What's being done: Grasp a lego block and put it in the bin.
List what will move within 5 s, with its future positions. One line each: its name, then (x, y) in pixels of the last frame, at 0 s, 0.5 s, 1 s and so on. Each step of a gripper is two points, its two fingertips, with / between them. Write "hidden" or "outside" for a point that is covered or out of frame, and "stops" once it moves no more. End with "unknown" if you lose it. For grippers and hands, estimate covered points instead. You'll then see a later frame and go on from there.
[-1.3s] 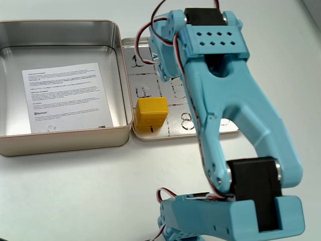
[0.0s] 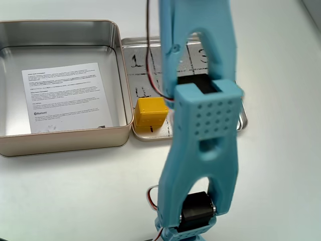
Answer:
yellow lego block: (151, 112) (151, 112) (151, 112) (151, 112) (151, 112) (151, 112) (151, 112) (151, 112) (150, 110) (156, 96) (143, 46)
light blue robot gripper: outside outside outside (164, 108)/(161, 65) (160, 122)/(159, 84) (156, 131)/(156, 99) (155, 132)/(155, 100) (154, 133)/(155, 101) (153, 130)/(154, 102) (161, 114)/(160, 91) (152, 67)/(150, 45)

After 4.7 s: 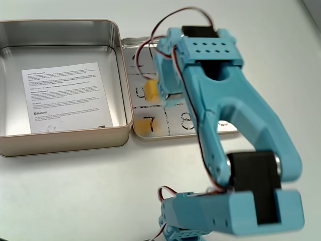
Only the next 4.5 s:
yellow lego block: (160, 89) (132, 18) (114, 47) (95, 76) (77, 104) stops
light blue robot gripper: (167, 107)/(165, 84) (142, 40)/(140, 18) (126, 68)/(120, 44) (110, 95)/(99, 69) (94, 123)/(79, 95) (110, 89)/(100, 69) (127, 55)/(122, 44) (136, 34)/(134, 29) outside outside

